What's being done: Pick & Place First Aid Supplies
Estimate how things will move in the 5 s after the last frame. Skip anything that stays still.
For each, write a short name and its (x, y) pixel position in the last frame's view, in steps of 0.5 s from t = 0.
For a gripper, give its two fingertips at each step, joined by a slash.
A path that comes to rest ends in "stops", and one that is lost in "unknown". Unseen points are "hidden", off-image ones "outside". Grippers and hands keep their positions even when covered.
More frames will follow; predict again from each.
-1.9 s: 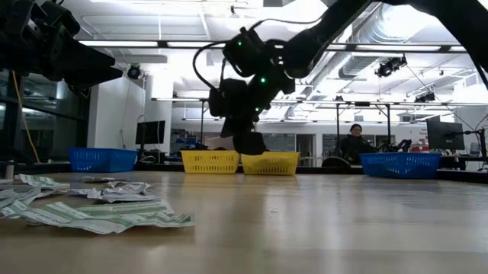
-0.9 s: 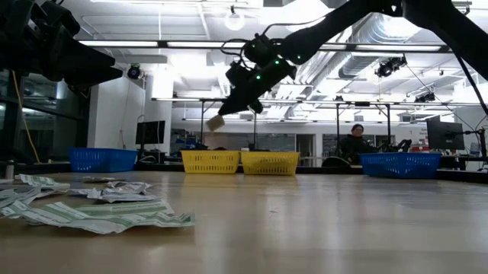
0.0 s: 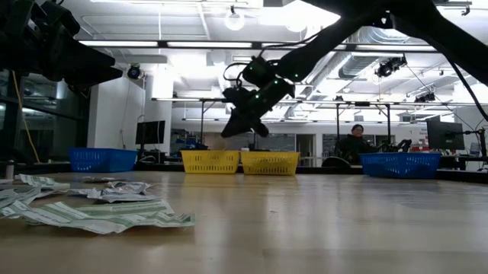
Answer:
green and white wrapped bandage: (111, 219) (111, 219) (111, 219) (111, 219) (111, 219) (111, 219) (111, 219) (111, 219) (111, 219) (116, 220) (127, 221)
robot's right gripper: (223, 134)/(223, 134) (227, 129)/(232, 132) (233, 117)/(235, 121) (228, 106)/(227, 111) (264, 97)/(252, 102) (241, 93)/(215, 99) (228, 176)/(195, 157) (179, 156)/(175, 152) (157, 206)/(157, 197) (185, 230)/(181, 216) (210, 252)/(207, 245)

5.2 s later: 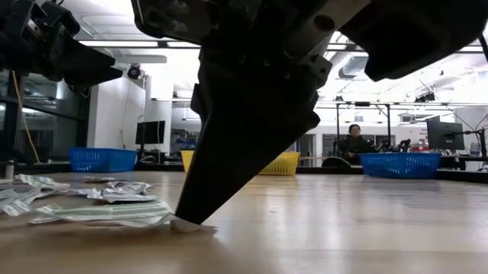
green and white wrapped bandage: (131, 221) (260, 173) (264, 160) (256, 149) (268, 128) (265, 137) (262, 139) (260, 147) (262, 148) hidden hidden
robot's right gripper: (221, 255)/(221, 254) (271, 162)/(271, 162) (296, 148)/(296, 148) (278, 139)/(278, 139) (281, 121)/(281, 121) (276, 131)/(276, 131) (273, 135)/(273, 135) (274, 145)/(274, 145) (275, 145)/(275, 145) (277, 143)/(278, 142) (288, 98)/(287, 102)

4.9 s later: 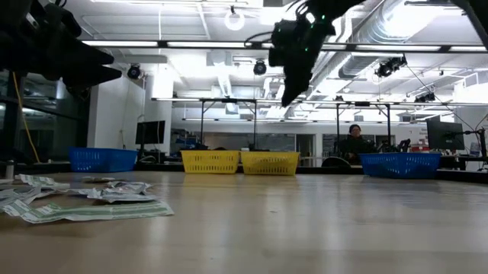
square white packet with dark label: (101, 180) (101, 180) (101, 180) (101, 180) (101, 180) (101, 180) (101, 180) (103, 180) (103, 180) (101, 180) (121, 170)
robot's left gripper: (119, 74)/(112, 61) (122, 75)/(117, 65) (115, 96)/(115, 89) (106, 139)/(115, 133) (84, 166)/(98, 157) (78, 182)/(91, 174) (84, 185)/(96, 176) (90, 183)/(98, 175) (92, 179)/(96, 175) (92, 177)/(93, 177) (112, 165)/(112, 165)
robot's right gripper: (284, 105)/(285, 108) (298, 85)/(297, 90) (314, 94)/(314, 98) (309, 82)/(307, 87) (306, 57)/(303, 64) (310, 49)/(306, 55) (312, 47)/(308, 53) (313, 50)/(309, 57) stops

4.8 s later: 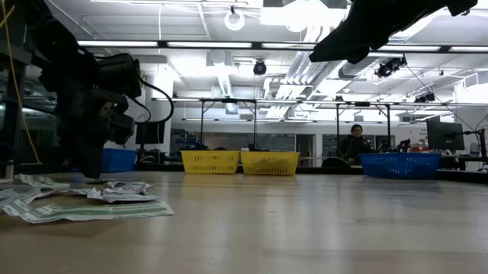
square white packet with dark label: (101, 180) (149, 155) (204, 96) (239, 55) (241, 47) (241, 46) (247, 54) (274, 74) (329, 104) (384, 133) hidden
robot's left gripper: (93, 176)/(94, 176) (140, 143)/(140, 143) (204, 86)/(204, 86) (227, 45)/(227, 45) (228, 43)/(228, 43) (228, 43)/(228, 43) (227, 44)/(228, 39) (202, 49)/(206, 41) (183, 87)/(187, 82) (178, 106)/(181, 99) (178, 108)/(180, 100)
robot's right gripper: (314, 52)/(310, 58) (310, 53)/(308, 61) (262, 47)/(265, 54) (257, 53)/(262, 58) (249, 43)/(254, 49) (250, 45)/(251, 46) (251, 44)/(251, 44) (278, 69)/(279, 69) (347, 104)/(347, 104) (388, 127)/(388, 127) (398, 142)/(399, 142)

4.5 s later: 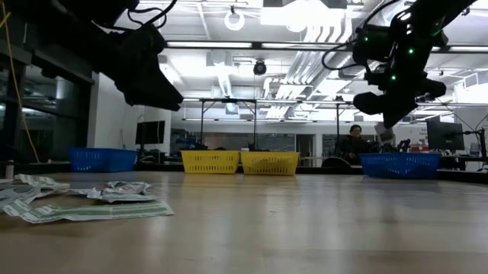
crinkled white wipe packet: (128, 186) (128, 186) (128, 186) (128, 186) (128, 186) (128, 186) (128, 186) (128, 186) (129, 186) (125, 184) (155, 150)
robot's left gripper: (178, 106)/(181, 99) (178, 108)/(180, 100) (177, 109)/(179, 101) (176, 110)/(179, 101) (146, 138)/(152, 128) (129, 145)/(121, 137) (122, 164)/(99, 168) (131, 166)/(105, 173) (126, 186)/(100, 193) (99, 196)/(97, 196) (172, 151)/(172, 151)
robot's right gripper: (388, 127)/(388, 127) (398, 142)/(399, 142) (392, 141)/(403, 136) (395, 121)/(407, 117) (350, 118)/(357, 121) (323, 81)/(323, 88) (326, 78)/(323, 85) (326, 78)/(323, 85) (326, 78)/(323, 85) (325, 78)/(323, 84) (315, 65)/(315, 73)

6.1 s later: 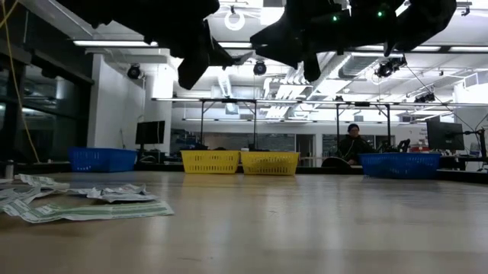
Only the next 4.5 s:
crinkled white wipe packet: (239, 59) (245, 51) (245, 49) (245, 48) (256, 68) (325, 101) (373, 131) (385, 145) (384, 146) hidden
robot's left gripper: (230, 62)/(230, 62) (238, 54)/(238, 54) (241, 52)/(241, 52) (241, 51)/(241, 52) (229, 45)/(235, 59) (218, 77)/(222, 91) (210, 104)/(213, 113) (186, 121)/(186, 123) (178, 127)/(178, 127) (178, 127)/(178, 127)
robot's right gripper: (250, 41)/(255, 51) (250, 41)/(255, 52) (249, 42)/(251, 48) (249, 44)/(249, 44) (255, 59)/(255, 59) (328, 97)/(328, 97) (378, 127)/(378, 127) (387, 143)/(387, 143) (382, 142)/(385, 141) (375, 138)/(379, 137)

